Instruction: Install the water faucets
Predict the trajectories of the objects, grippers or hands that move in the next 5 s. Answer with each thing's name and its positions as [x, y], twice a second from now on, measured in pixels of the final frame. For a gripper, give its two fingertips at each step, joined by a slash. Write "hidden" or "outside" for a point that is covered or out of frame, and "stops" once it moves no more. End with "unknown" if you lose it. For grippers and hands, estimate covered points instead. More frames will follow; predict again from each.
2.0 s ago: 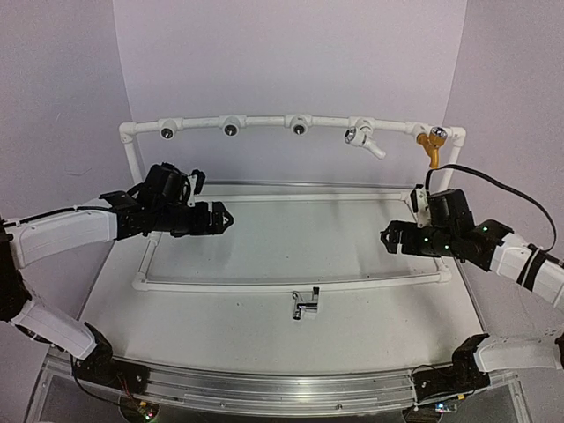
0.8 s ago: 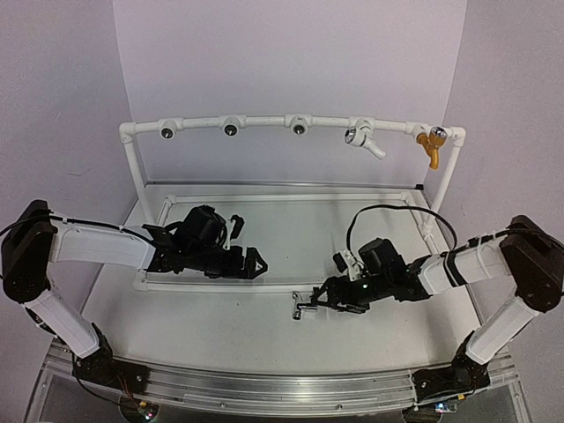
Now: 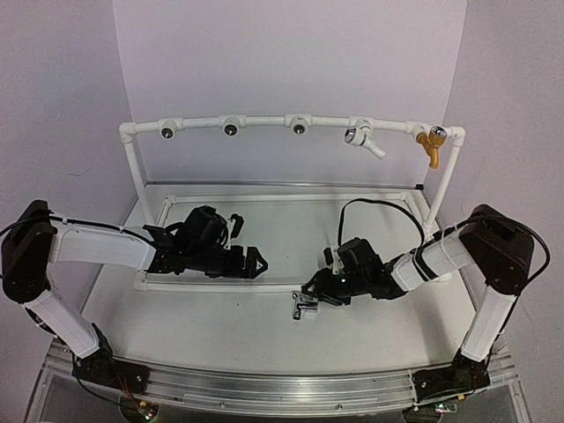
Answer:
chrome faucet: [305, 303] [307, 293] [319, 264] [323, 242] [323, 240] [316, 246] [307, 268] [304, 281] [309, 283] [312, 255] [314, 249]
robot's left gripper: [237, 267]/[267, 266] [241, 261]/[270, 259] [270, 245]/[284, 244] [305, 258]/[309, 258] [311, 256]/[313, 256] [295, 255]/[298, 255] [278, 272]/[281, 275] [284, 284]/[287, 288] [283, 284]/[287, 289] [281, 248]/[290, 251] [294, 241]/[295, 242]
robot's right gripper: [304, 290]/[314, 294] [311, 285]/[313, 286] [328, 239]/[329, 239] [333, 225]/[334, 225] [334, 223]/[335, 223] [323, 242]/[335, 242] [321, 259]/[337, 244] [296, 270]/[302, 265] [295, 270]/[296, 269] [312, 237]/[313, 236] [311, 232]/[313, 231]

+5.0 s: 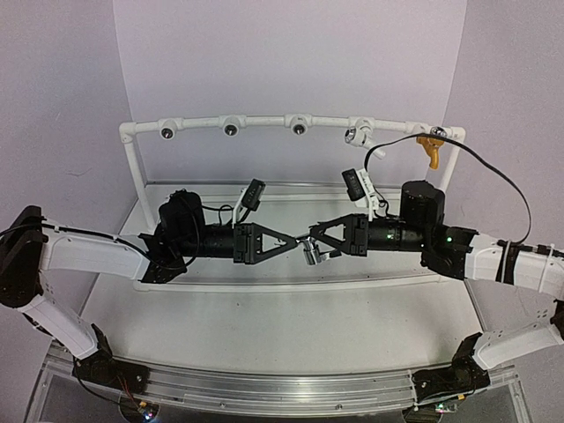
chrome faucet: [314, 249] [313, 247] [308, 250] [306, 255] [305, 260] [308, 259] [320, 253] [327, 254] [328, 252] [329, 238] [327, 215]
white pipe frame with sockets: [293, 202] [293, 202] [293, 202] [293, 202] [293, 202] [293, 202] [293, 202] [293, 202] [293, 202] [292, 206] [291, 213]
robot's left gripper: [293, 241]/[294, 242] [295, 240]/[295, 241] [289, 244]/[290, 245] [288, 249]/[289, 249] [288, 252]/[288, 252] [286, 248]/[287, 250] [193, 210]/[217, 201] [107, 217]/[133, 197] [123, 193]/[148, 183] [138, 182]/[147, 180] [130, 204]/[139, 202]
robot's right gripper: [311, 232]/[313, 231] [310, 231]/[313, 228] [306, 236]/[320, 224] [298, 261]/[302, 255] [293, 251]/[295, 248] [291, 250]/[292, 249] [314, 237]/[319, 235] [315, 246]/[320, 243] [317, 243]/[321, 240] [320, 238]/[324, 234] [310, 193]/[316, 189]

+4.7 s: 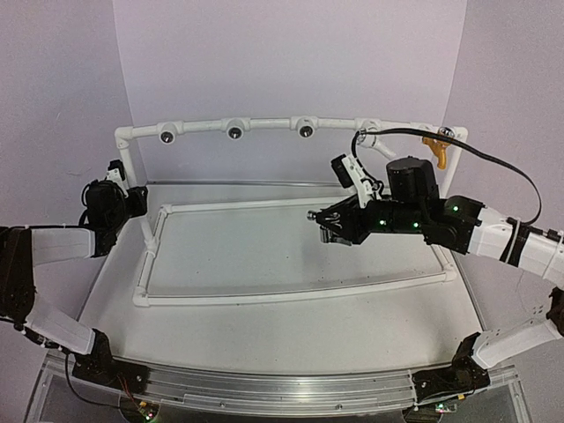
chrome faucet: [329, 229] [326, 205] [322, 182] [321, 174] [335, 177] [343, 171] [329, 166] [326, 159] [326, 158] [324, 156] [321, 155]
white pipe frame with sockets: [292, 209] [291, 217] [290, 224] [294, 234] [293, 228] [291, 220] stops
robot's left gripper: [135, 191]/[144, 189] [128, 208]/[138, 205] [128, 213]/[143, 206] [136, 229]/[149, 211] [126, 217]/[143, 200] [122, 208]/[141, 192] [122, 215]/[144, 195] [112, 199]/[129, 181] [124, 137]/[133, 128] [164, 101]/[180, 91] [175, 118]/[194, 111]
robot's right gripper: [317, 219]/[322, 215] [309, 180]/[315, 176] [304, 173]/[309, 165] [309, 164]/[312, 155] [323, 187]/[327, 178] [334, 166]/[338, 158] [318, 158]/[320, 150] [318, 158]/[320, 150] [319, 156]/[321, 149] [320, 156]/[322, 148] [316, 151]/[318, 143]

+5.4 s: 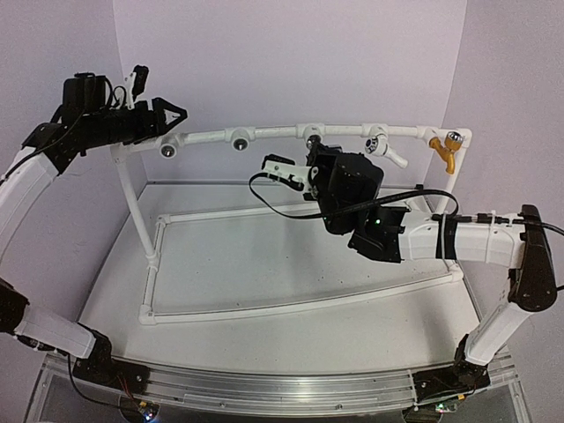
white pipe frame with sockets: [291, 220] [291, 220] [291, 220] [291, 220] [290, 220] [287, 221] [285, 220] [281, 220] stops
robot's left gripper: [164, 121]/[184, 113] [106, 192]/[136, 181] [116, 205]/[148, 196] [120, 193]/[141, 189] [125, 198]/[134, 197] [123, 201]/[131, 199] stops
robot's right gripper: [315, 153]/[317, 145] [315, 153]/[317, 145] [315, 153]/[317, 145] [322, 149]/[324, 142] [321, 151]/[323, 144] [315, 150]/[317, 142] [313, 147]/[315, 139] [309, 145]/[312, 138] [308, 144]/[313, 137] stops

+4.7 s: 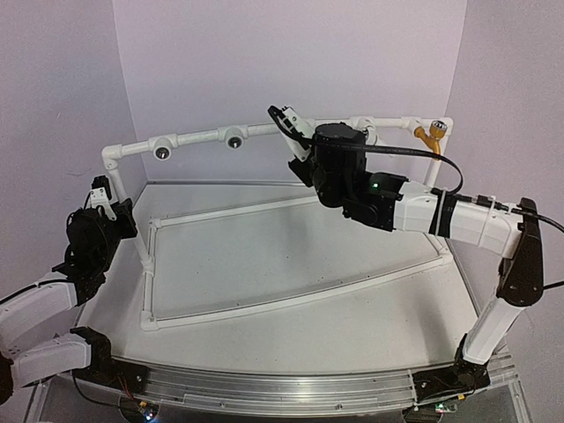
chrome faucet: hidden hidden hidden [309, 149] [305, 149] [301, 148] [299, 146] [298, 144] [300, 145] [302, 142] [306, 138]
robot's left gripper: [121, 204]/[129, 202] [121, 203]/[130, 202] [121, 203]/[130, 202] [121, 203]/[130, 202] [122, 204]/[130, 202] [122, 204]/[130, 202] [122, 204]/[131, 202] [123, 205]/[131, 203] [117, 208]/[136, 201] [116, 206]/[136, 195] [128, 211]/[143, 200]
robot's right gripper: [307, 141]/[314, 136] [307, 140]/[314, 136] [306, 138]/[314, 136] [305, 135]/[313, 135] [306, 134]/[312, 136] [305, 133]/[310, 138] [304, 132]/[308, 138] [306, 133]/[309, 138] [307, 132]/[310, 137] [307, 129]/[310, 134] [311, 123]/[314, 128]

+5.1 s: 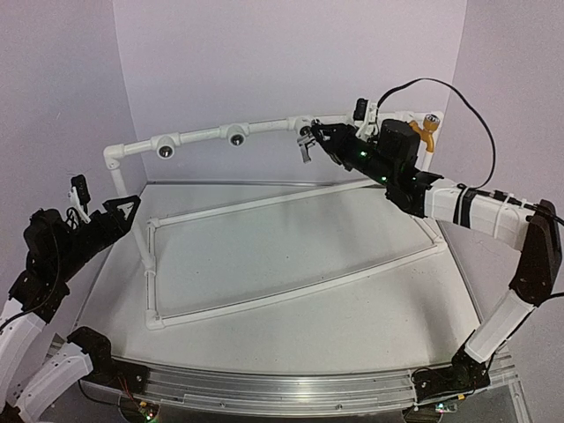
chrome faucet: [308, 141] [316, 183] [285, 215] [227, 240] [218, 242] [215, 240] [214, 230] [214, 229] [214, 230] [213, 229] [221, 234]
robot's left gripper: [122, 212]/[138, 199] [115, 227]/[137, 208] [154, 219]/[163, 208] [185, 239]/[187, 222] [200, 238]/[201, 227] [203, 228]/[203, 225] [199, 218]/[198, 215] stops
robot's right gripper: [313, 130]/[317, 134] [322, 184]/[327, 179] [238, 236]/[240, 230] [214, 238]/[215, 232] [205, 238]/[207, 231] [203, 237]/[204, 230] [215, 245]/[222, 227] [203, 219]/[206, 205] [200, 224]/[201, 214] [199, 223]/[200, 214] [200, 220]/[201, 216]

